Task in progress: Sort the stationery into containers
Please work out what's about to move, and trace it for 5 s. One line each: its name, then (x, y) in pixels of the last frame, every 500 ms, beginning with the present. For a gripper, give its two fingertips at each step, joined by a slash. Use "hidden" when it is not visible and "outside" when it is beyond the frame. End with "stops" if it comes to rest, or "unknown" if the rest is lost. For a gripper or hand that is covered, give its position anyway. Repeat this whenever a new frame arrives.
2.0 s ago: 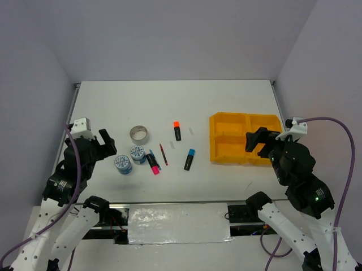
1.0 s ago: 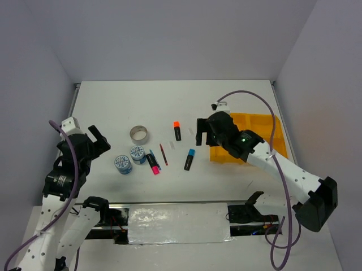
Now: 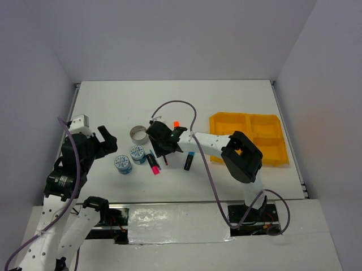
red pen: (163, 155) (180, 148) (196, 141) (212, 134) (223, 138) (222, 142) (220, 142) (219, 142) (213, 145) (198, 155) (180, 159)
clear pen cap: hidden hidden hidden (172, 145) (172, 145) (172, 145) (172, 145) (172, 145) (172, 145) hidden (165, 129)
robot's left gripper: (95, 143)/(115, 138) (96, 143)/(115, 138) (98, 143)/(118, 138) (138, 133)/(156, 129) (168, 140)/(185, 135) (161, 145)/(176, 140) (160, 145)/(173, 141) (164, 144)/(172, 142) (168, 145)/(171, 144) (164, 133)/(167, 133) (161, 124)/(164, 123)
robot's right gripper: (159, 154)/(167, 150) (163, 157)/(167, 155) (167, 157)/(167, 157) (207, 136)/(207, 136) (226, 141)/(227, 141) (223, 145)/(224, 145) (221, 145)/(222, 145) (220, 144)/(220, 144) (216, 146)/(216, 146) (198, 158)/(199, 158) (178, 157)/(178, 157)

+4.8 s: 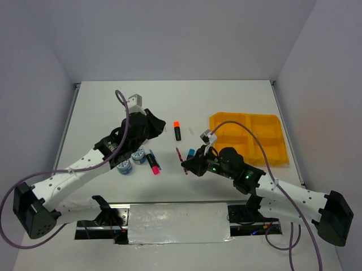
red pen: (182, 161) (176, 156) (171, 151) (172, 148) (171, 146) (171, 144) (171, 142) (172, 137) (177, 137) (195, 137) (216, 137)
clear pen cap: (165, 129) (166, 129) (168, 129) (169, 130) (169, 130) (169, 130) (170, 129) hidden (180, 162) hidden hidden
robot's left gripper: (161, 123)/(164, 122) (164, 123)/(166, 122) (164, 122)/(167, 122) (164, 124)/(167, 123) (166, 124)/(168, 123) (166, 124)/(168, 124) (167, 123)/(170, 123) (163, 126)/(173, 128) (159, 125)/(172, 128) (161, 129)/(178, 133) (176, 151)/(183, 153)
robot's right gripper: (182, 162)/(183, 162) (171, 156)/(172, 156) (171, 153)/(171, 153) (172, 151)/(172, 151) (171, 148)/(172, 148) (171, 146)/(171, 146) (172, 145)/(172, 145) (172, 140)/(173, 140) (174, 139)/(175, 138) (209, 137)/(210, 137) (221, 138)/(222, 138)

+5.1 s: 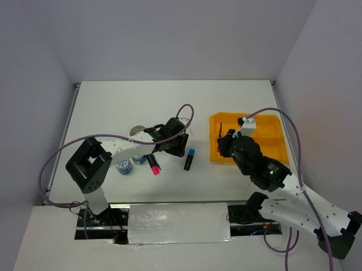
red pen: (219, 137) (217, 138) (216, 138) (216, 139) (215, 139) (213, 140) (216, 138) (223, 134) (229, 132) (229, 133) (226, 136)
robot's left gripper: (176, 151)/(184, 154) (178, 157)/(184, 160) (181, 158)/(187, 161) (181, 158)/(184, 160) (177, 159)/(184, 163) (173, 159)/(185, 165) (168, 148)/(187, 147) (166, 170)/(176, 158) (170, 172)/(178, 160) (175, 162)/(183, 151) (174, 163)/(181, 152)
robot's right gripper: (219, 139)/(220, 139) (216, 141)/(217, 141) (216, 141)/(216, 141) (216, 141)/(216, 141) (214, 142)/(215, 142) (213, 142)/(214, 142) (214, 141)/(214, 141) (224, 133)/(224, 133) (226, 134)/(227, 134) (226, 138)/(227, 138) (224, 140)/(224, 140)

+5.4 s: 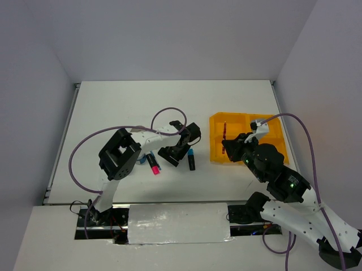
robot's left gripper: (174, 165)/(182, 155) (176, 164)/(181, 157) (172, 164)/(177, 157) (172, 161)/(183, 152) (179, 163)/(190, 155) (175, 163)/(185, 155) (175, 163)/(186, 155) (175, 164)/(185, 157) (176, 164)/(183, 159) (175, 163)/(183, 159) (173, 147)/(181, 150)

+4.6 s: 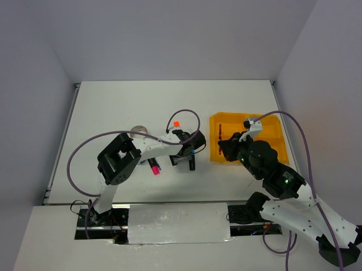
red pen: (220, 139) (220, 139) (221, 138) (221, 138) (223, 138) (224, 137) (225, 137) (225, 138) (225, 138) (225, 138) (212, 147)
robot's left gripper: (174, 162)/(182, 159) (173, 146)/(181, 150) (175, 151)/(180, 157) (176, 154)/(181, 160) (171, 150)/(182, 161) (164, 133)/(182, 136) (164, 165)/(176, 153) (165, 163)/(176, 150) (163, 160)/(174, 148) (170, 156)/(172, 154) (168, 155)/(169, 154)

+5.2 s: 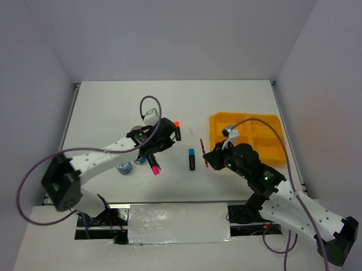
red pen: (204, 152) (182, 156) (178, 154) (179, 151) (179, 151) (179, 147) (178, 145) (176, 141) (175, 140) (174, 141) (175, 145)
clear pen cap: hidden (175, 130) (176, 131) (176, 132) (176, 133) (176, 132) (176, 130) (174, 126) (171, 124) (172, 126) (173, 130)
robot's left gripper: (169, 142)/(169, 142) (173, 128)/(174, 128) (174, 125)/(174, 125) (174, 127)/(175, 127) (174, 128)/(175, 128) (175, 127)/(176, 127) (176, 127)/(176, 127) (173, 131)/(178, 134) (175, 134)/(176, 134) (175, 136)/(176, 136) (176, 140)/(176, 141)
robot's right gripper: (205, 155)/(205, 154) (181, 158)/(181, 158) (179, 156)/(179, 155) (179, 154)/(180, 154) (179, 154)/(179, 154) (179, 149)/(179, 148) (178, 147)/(179, 147) (176, 144)/(176, 144) (175, 144)/(176, 143) (171, 148)/(174, 143) (167, 148)/(169, 145)

